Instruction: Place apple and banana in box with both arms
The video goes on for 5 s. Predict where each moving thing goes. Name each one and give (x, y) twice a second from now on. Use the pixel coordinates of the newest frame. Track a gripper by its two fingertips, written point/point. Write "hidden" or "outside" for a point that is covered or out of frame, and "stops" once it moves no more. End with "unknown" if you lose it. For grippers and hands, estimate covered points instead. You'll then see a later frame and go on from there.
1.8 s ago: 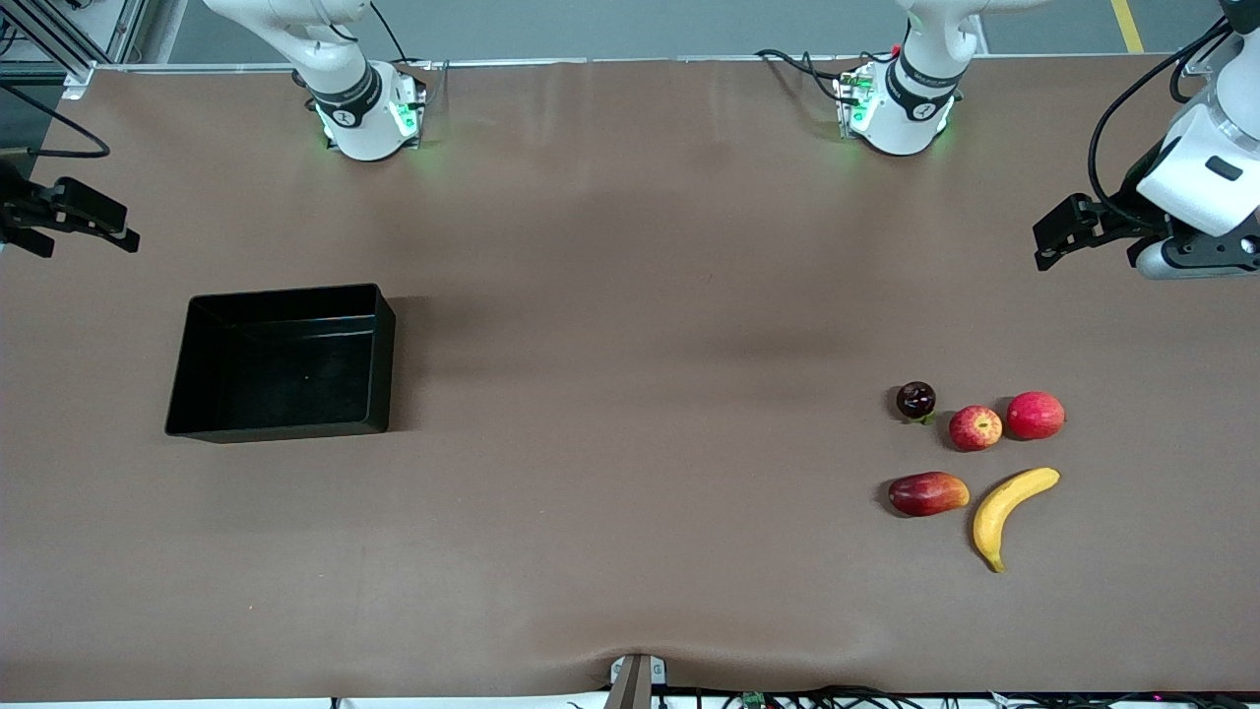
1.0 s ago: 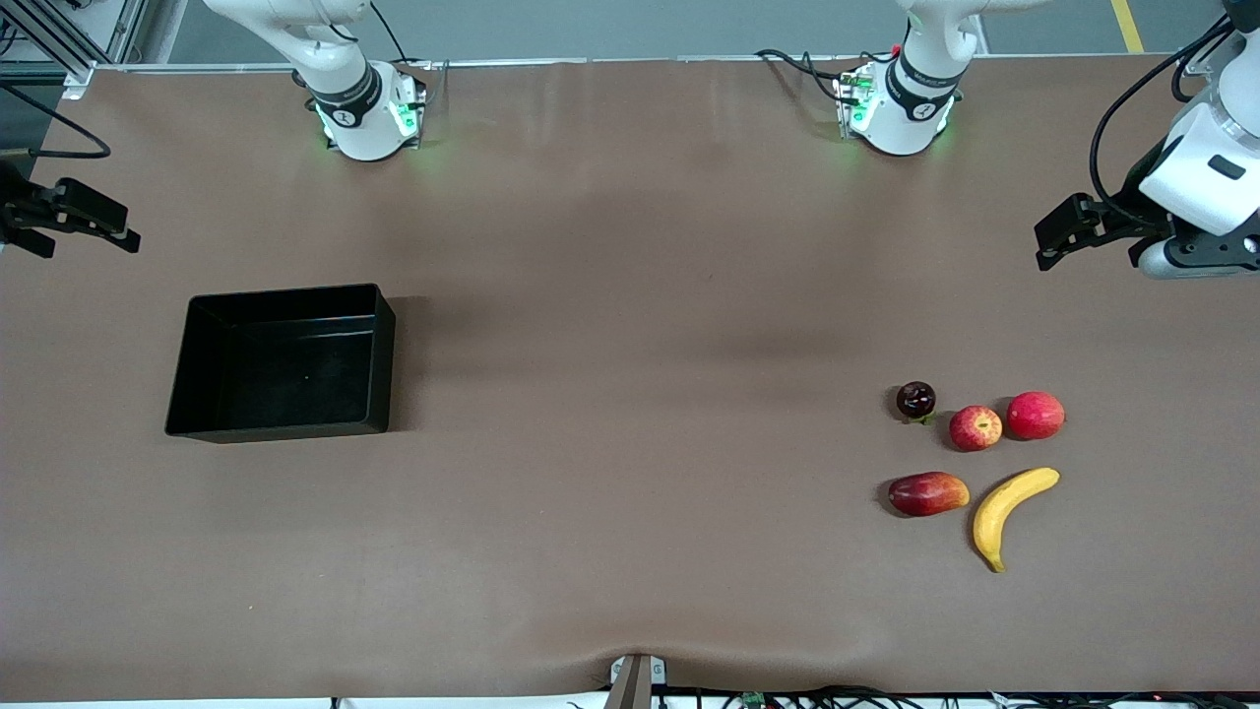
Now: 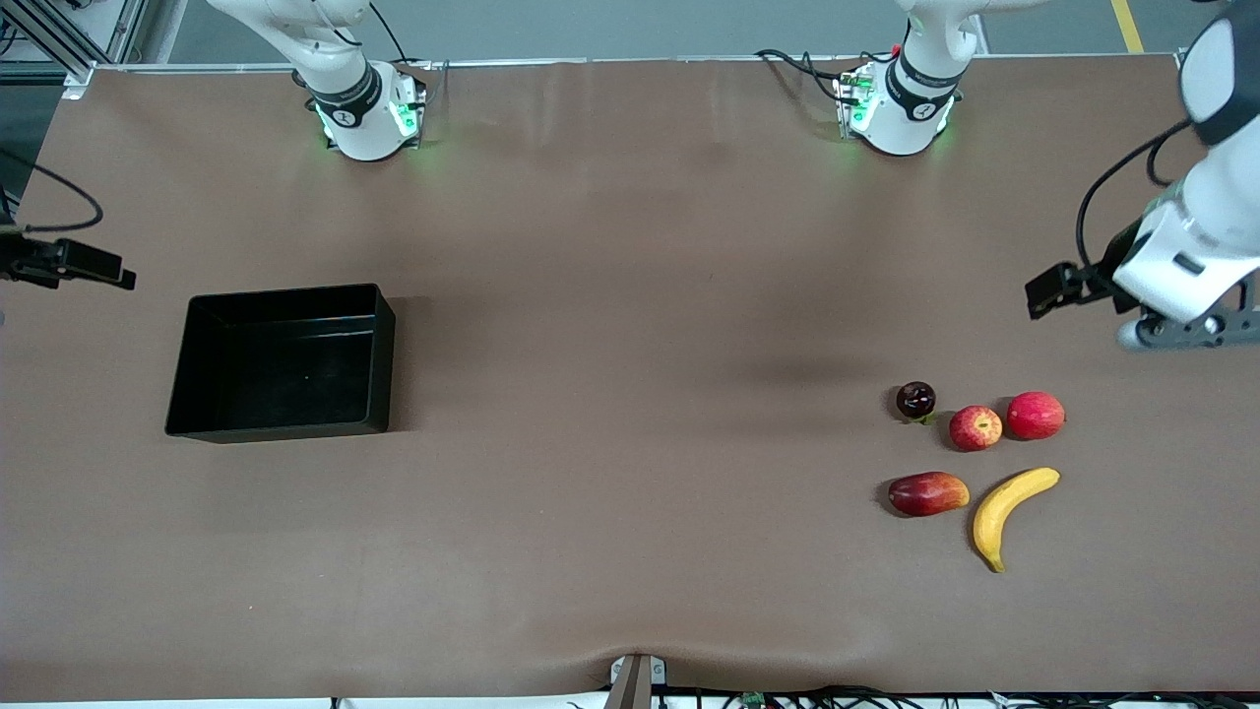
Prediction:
black box: (281, 362) (281, 362) (281, 362) (281, 362) (289, 362) (316, 360) (343, 358) (394, 355) (505, 348) (616, 341) (695, 337)
red-yellow apple: (974, 427) (974, 427) (974, 427) (974, 427) (974, 427) (974, 427) (974, 427) (972, 427) (965, 427) (958, 426) (941, 422)
robot's left gripper: (1033, 314)/(1111, 308) (997, 365)/(1064, 359) (973, 401)/(1032, 395) (991, 422)/(1049, 417) (976, 429)/(1032, 421) (963, 436)/(1016, 428) (956, 434)/(1009, 426) (952, 429)/(992, 424) (946, 431)/(985, 427) (942, 431)/(981, 427) (923, 423)/(963, 417)
robot's right gripper: (60, 281)/(130, 282) (85, 329)/(146, 331) (116, 360)/(167, 362) (148, 374)/(195, 369) (169, 367)/(187, 365) (184, 362)/(187, 362) (184, 363)/(187, 363) (291, 363)/(294, 362) (448, 346)/(451, 345) (573, 328)/(576, 328) (590, 330)/(604, 329)

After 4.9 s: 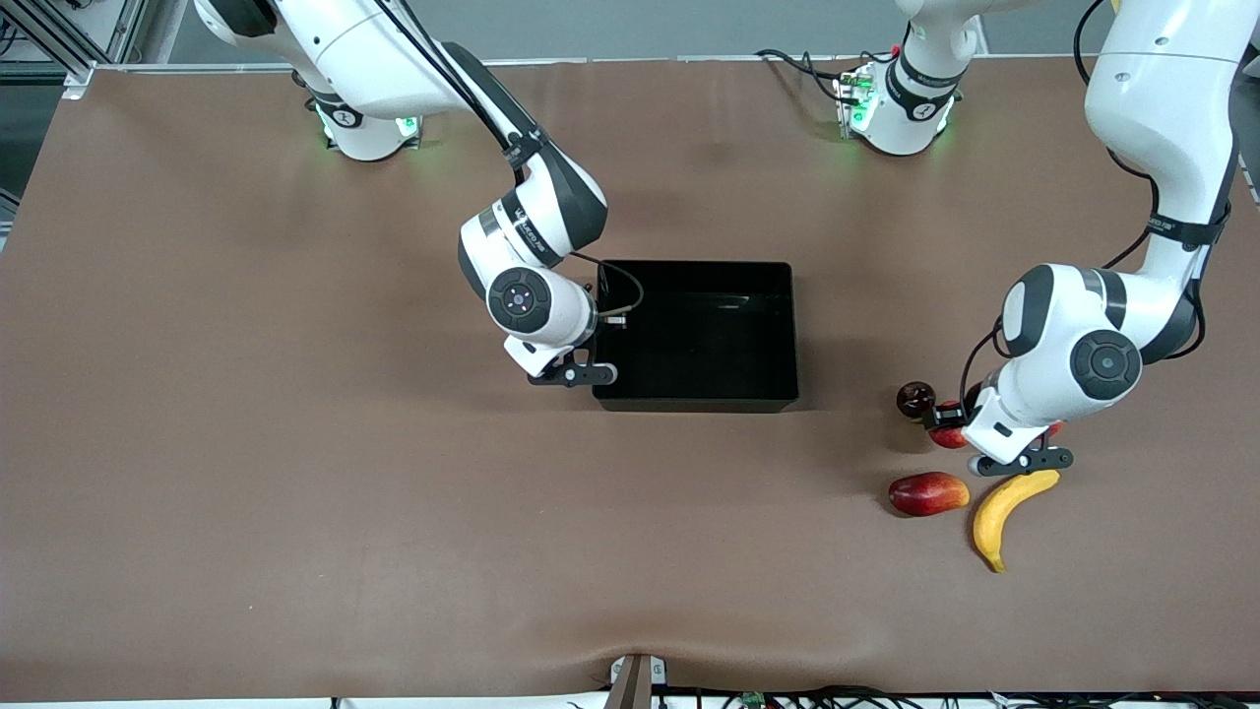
red-yellow apple: (953, 425) (910, 414) (868, 402) (825, 390) hidden hidden hidden hidden hidden (727, 305) (727, 305)
robot's left gripper: (931, 425)/(971, 420) (892, 420)/(931, 411) (846, 413)/(883, 400) (803, 391)/(843, 378) (758, 360)/(799, 347) (712, 351)/(749, 339) (709, 337)/(746, 327) (710, 323)/(746, 316) (706, 307)/(742, 301) (701, 323)/(752, 313) (772, 371)/(832, 360)
robot's right gripper: (597, 326)/(601, 326) (543, 340)/(586, 341) (396, 349)/(459, 354) (208, 333)/(279, 342) (109, 263)/(189, 268) (98, 248)/(178, 249) (74, 228)/(159, 226) (72, 236)/(152, 234) (62, 236)/(143, 234) stops

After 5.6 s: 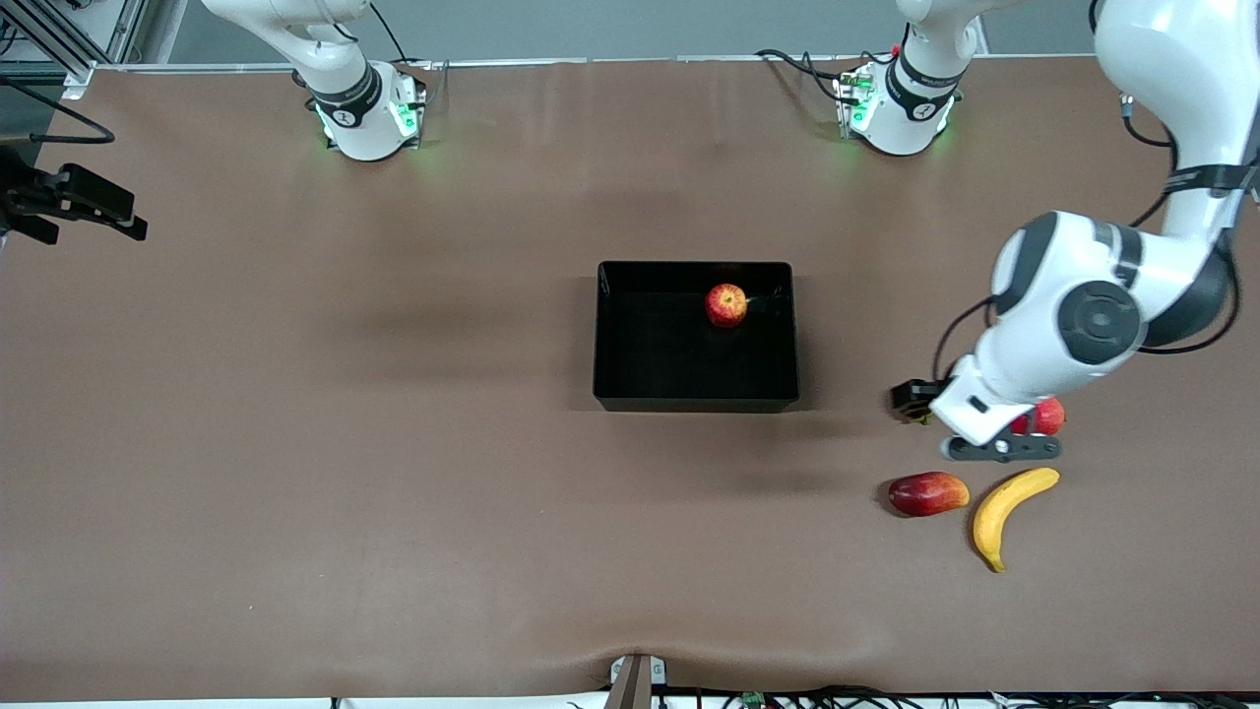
yellow banana: (1006, 512) (1006, 512) (1006, 512) (1006, 512) (1010, 518) (1031, 525) (1023, 508) (968, 455) (882, 410) (784, 379) (687, 349)
robot's left gripper: (903, 407)/(966, 406) (996, 431)/(1059, 443) (1002, 470)/(1057, 500) (987, 484)/(1036, 521) (997, 500)/(1019, 517) (1032, 512)/(1053, 528) (1019, 482)/(1043, 498) (944, 440)/(969, 450) (848, 391)/(873, 394) (732, 350)/(756, 349) (658, 344)/(679, 343)

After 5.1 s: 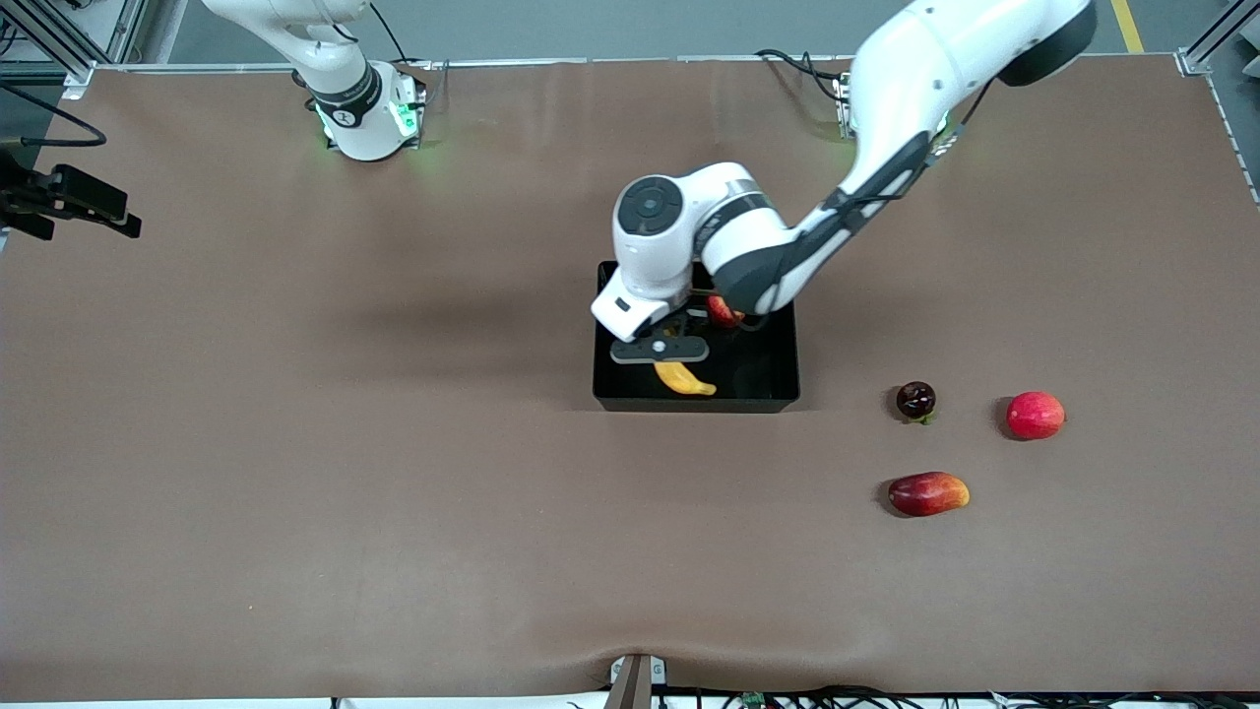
yellow banana: (673, 345) (654, 349) (650, 354) stops
robot's left gripper: (651, 343)/(672, 342) (630, 349)/(650, 348) (626, 355)/(645, 355) (627, 362)/(655, 362) (654, 400)/(710, 398) (725, 413)/(789, 412) (820, 416)/(890, 417) (889, 401)/(964, 401) (1050, 370)/(1138, 376) (1086, 351)/(1179, 359) (1081, 350)/(1174, 358)

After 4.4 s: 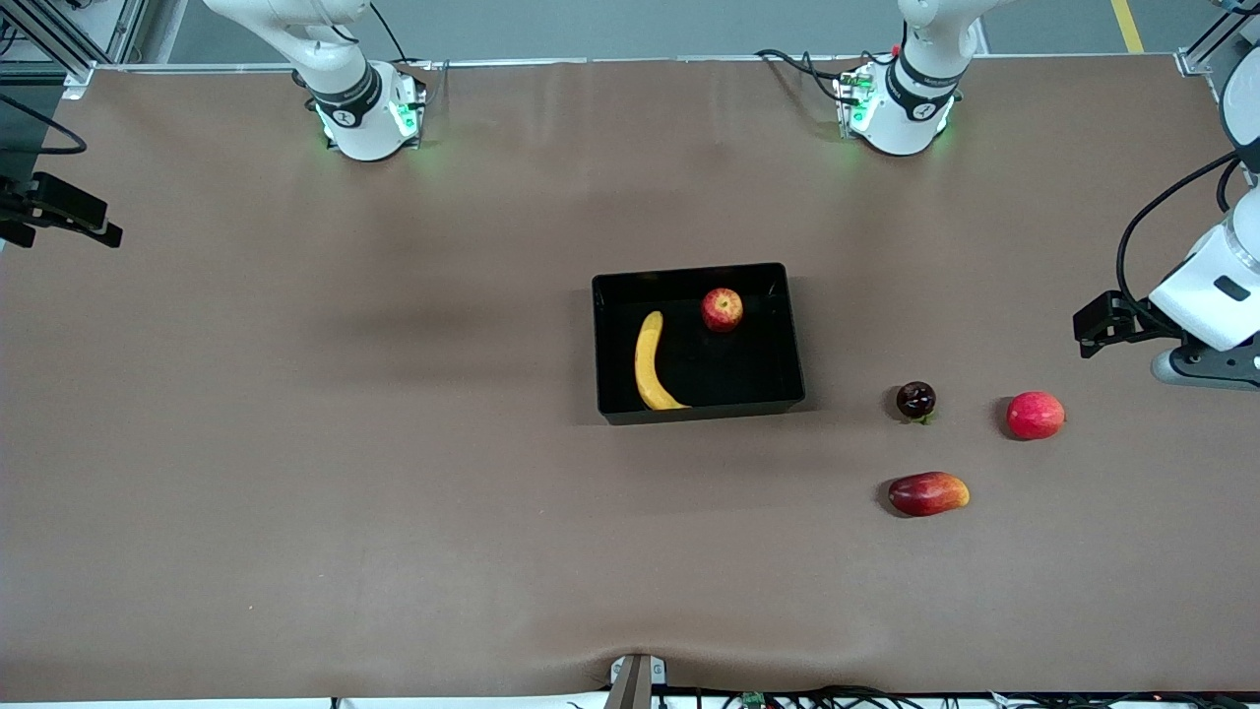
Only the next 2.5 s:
robot's left gripper: (1086, 352)/(1179, 359) (1082, 351)/(1175, 358) (1078, 344)/(1170, 352) (1074, 308)/(1168, 314) (1060, 261)/(1147, 265) (1056, 227)/(1143, 230)

